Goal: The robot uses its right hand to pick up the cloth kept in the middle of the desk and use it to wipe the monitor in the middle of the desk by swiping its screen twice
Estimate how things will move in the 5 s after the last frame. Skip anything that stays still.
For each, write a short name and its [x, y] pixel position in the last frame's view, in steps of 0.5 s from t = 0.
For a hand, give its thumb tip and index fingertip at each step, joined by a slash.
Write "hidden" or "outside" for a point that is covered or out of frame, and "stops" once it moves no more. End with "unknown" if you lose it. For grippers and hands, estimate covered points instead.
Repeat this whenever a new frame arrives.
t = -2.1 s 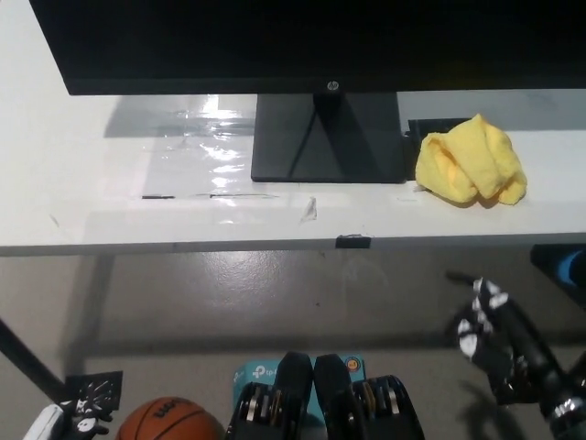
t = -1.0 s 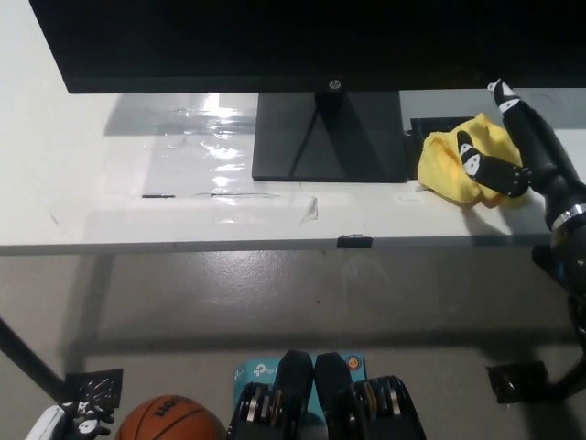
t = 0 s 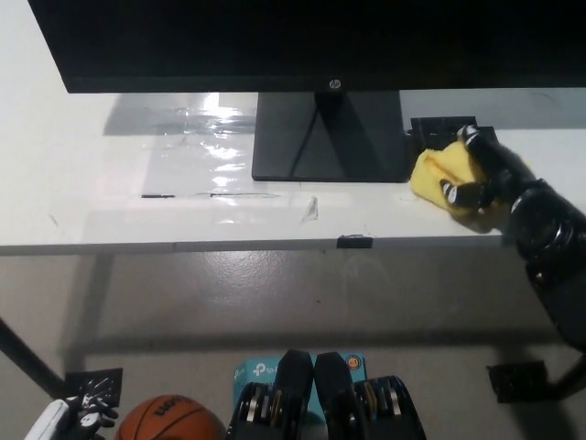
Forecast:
yellow cloth: [470, 177] [478, 200] [483, 200] [531, 100] [561, 31] [534, 16] [477, 19] [371, 32] [337, 21] [381, 9] [452, 10]
left robot hand: [114, 423] [114, 423] [115, 426] [115, 436] [115, 438] stops
right robot hand: [443, 181]/[460, 134] [452, 194]/[455, 164] [462, 187]/[467, 164] [529, 83]/[548, 60] [554, 12]/[575, 7] [509, 0]/[529, 0] [444, 0]/[459, 0] [340, 1]/[353, 0] [303, 0]/[315, 0] [341, 0]/[356, 0] [418, 0]/[432, 0]

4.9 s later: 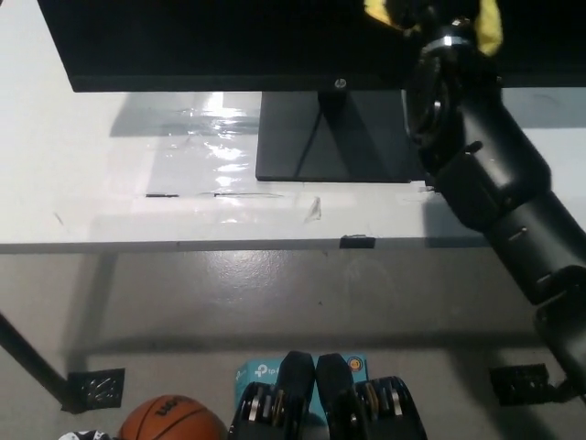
yellow cloth: [433, 9] [526, 14] [548, 15] [531, 16] [480, 21] [383, 30] [345, 45] [406, 66] [484, 136] [505, 174] [504, 192]
black HP monitor: [328, 60] [326, 60] [324, 60] [318, 59] [312, 59] [314, 58] [322, 58] stops
right robot hand: [396, 0]/[409, 0] [507, 0]/[521, 0] [534, 0]/[549, 0] [508, 0]/[523, 0] [442, 0]/[455, 0] [348, 4]/[359, 0] [307, 21]/[315, 0] [369, 44]/[379, 14] [450, 116]/[457, 86] [478, 151]/[475, 112] [449, 157]/[461, 80]

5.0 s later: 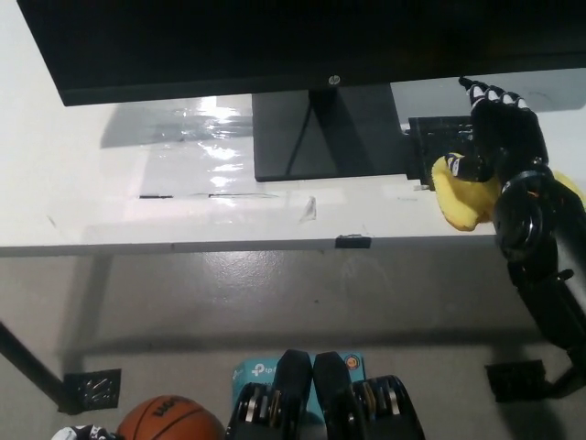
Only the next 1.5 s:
right robot hand: [449, 157]/[461, 80] [461, 137]/[484, 66] [486, 233]/[497, 176] [480, 339]/[486, 301]

